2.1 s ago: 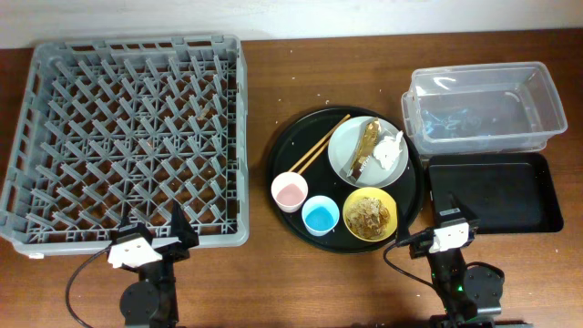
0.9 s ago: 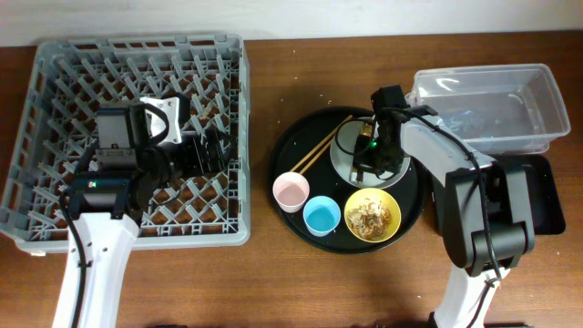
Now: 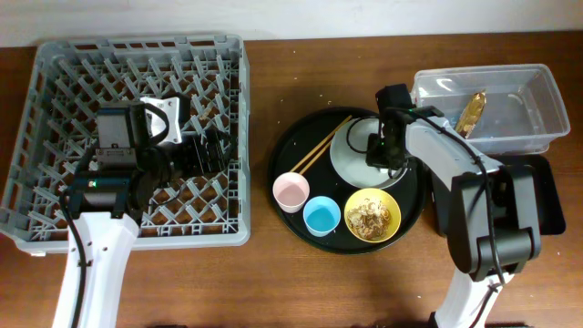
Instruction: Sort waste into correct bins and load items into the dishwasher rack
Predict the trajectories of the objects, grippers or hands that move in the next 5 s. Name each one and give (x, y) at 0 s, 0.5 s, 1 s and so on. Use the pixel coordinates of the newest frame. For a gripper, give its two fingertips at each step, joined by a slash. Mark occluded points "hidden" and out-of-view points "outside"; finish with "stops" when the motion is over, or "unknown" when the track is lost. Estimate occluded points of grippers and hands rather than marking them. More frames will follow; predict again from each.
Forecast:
blue cup: (321, 216) (321, 216) (310, 204) (254, 146) (261, 141) (249, 148) (181, 162) (118, 191) (118, 190) (118, 190) hidden
pink cup: (291, 191) (291, 191) (291, 191) (291, 191) (291, 191) (291, 191) (291, 191) (291, 191) (296, 170) (299, 136) (289, 133)
robot's left gripper: (195, 148)/(234, 141) (195, 148)/(234, 141) (197, 153)/(235, 146) (231, 151)/(229, 153) (249, 156)/(249, 163) (247, 150)/(246, 158) (126, 188)/(147, 168) (100, 209)/(132, 174) (162, 151)/(188, 133) (264, 130)/(264, 129) (293, 142)/(290, 145)
robot's right gripper: (381, 161)/(382, 161) (394, 137)/(428, 147) (342, 223)/(343, 223) (262, 133)/(262, 133) (262, 130)/(262, 130) (251, 145)/(254, 141) (332, 149)/(370, 153) (329, 159)/(367, 159) (305, 187)/(305, 187) (312, 131)/(312, 131) (308, 126)/(308, 126)

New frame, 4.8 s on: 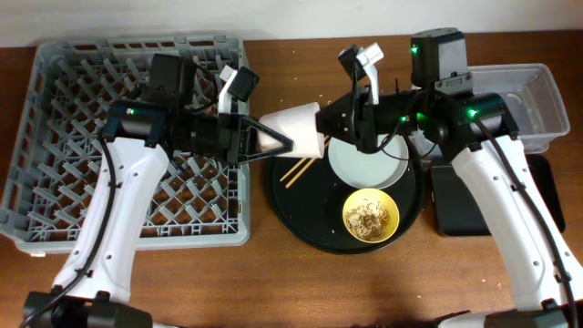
pink cup: (291, 131) (286, 136) (275, 140) (158, 174) (167, 175) stops
yellow bowl: (372, 215) (372, 215) (372, 215) (372, 215) (372, 215) (376, 216) (404, 191) (470, 173) (494, 168) (427, 193) (346, 220)
food scraps: (368, 219) (368, 219) (368, 219) (368, 219) (369, 219) (373, 220) (401, 200) (463, 200) (496, 200) stops
robot's left gripper: (294, 144)/(291, 145) (295, 136)/(291, 143) (274, 139)/(285, 140) (140, 177)/(167, 164) (130, 168)/(175, 146) (199, 134)/(232, 128) (199, 133)/(232, 127) (199, 133)/(232, 127) (199, 132)/(232, 127) (199, 133)/(232, 127) (202, 128)/(235, 125)
robot's right gripper: (308, 123)/(308, 123) (306, 130)/(306, 129) (323, 127)/(335, 118) (328, 153)/(349, 147) (339, 157)/(365, 154) (345, 219)/(349, 219) (399, 170)/(400, 170) (509, 157)/(509, 157) (507, 161)/(507, 161) (404, 178)/(405, 178) (321, 202)/(340, 196)

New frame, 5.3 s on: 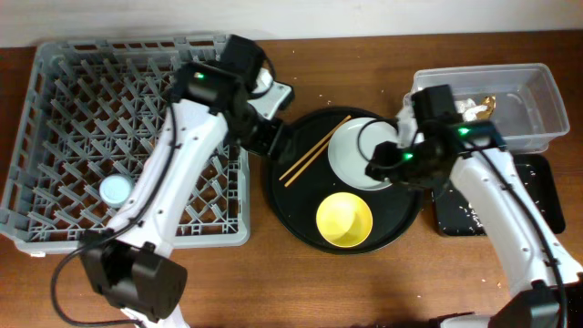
yellow bowl: (344, 220) (344, 220) (349, 218) (355, 216) (357, 216) (357, 216) (357, 216) (357, 216) (357, 216) (247, 148) (137, 96)
wooden chopstick: (315, 148) (315, 148) (285, 139) (248, 128) (237, 126) stops
wooden chopstick: (318, 152) (318, 152) (316, 154) (314, 156) (312, 156) (305, 151) (299, 146) (227, 121) stops
robot's left gripper: (258, 141)/(292, 153) (288, 133)/(303, 141) (301, 157)/(301, 157) (221, 124)/(223, 124) (277, 140)/(292, 144) (301, 172)/(310, 178) (288, 161)/(288, 161) (223, 134)/(236, 133) (313, 204)/(337, 212) (327, 215)/(327, 215) (113, 109)/(113, 109)
robot's right gripper: (367, 171)/(388, 177) (379, 166)/(415, 179) (378, 166)/(416, 179) (378, 166)/(416, 179) (378, 165)/(416, 179) (378, 166)/(416, 179) (378, 167)/(417, 181) (378, 167)/(417, 180) (414, 161)/(452, 187) stops

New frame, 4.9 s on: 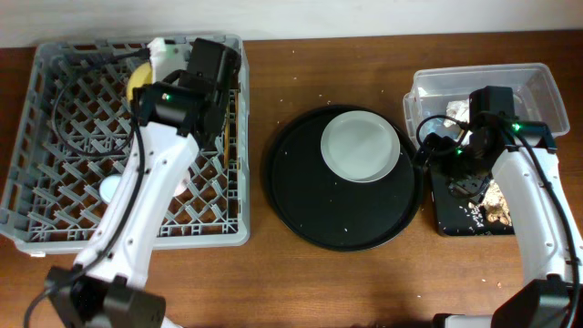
yellow bowl: (146, 86) (122, 120) (148, 129) stops
light gray plate: (360, 146) (360, 146) (360, 146) (357, 159) (317, 157) (244, 132) (171, 107) (171, 112) stops
robot's left gripper: (142, 101)/(142, 101) (108, 125)/(108, 125) (135, 141)/(155, 145) (313, 155)/(334, 159) (229, 108)/(229, 108) (135, 97)/(135, 97) (169, 111)/(195, 113) (91, 157)/(162, 146) (93, 176)/(163, 167) (94, 176)/(163, 167) (102, 158)/(157, 140)
robot's right gripper: (414, 164)/(452, 189) (414, 164)/(452, 190) (414, 164)/(452, 190) (414, 164)/(452, 190) (414, 165)/(452, 191) (414, 165)/(452, 191) (414, 165)/(452, 191) (420, 180)/(471, 179) (408, 197)/(456, 191) (401, 201)/(446, 197) (401, 201)/(446, 197)

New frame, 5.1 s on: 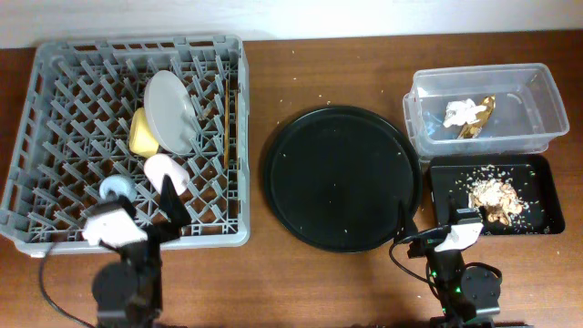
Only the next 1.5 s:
robot's left gripper: (113, 187)/(164, 172) (136, 215)/(181, 202) stops

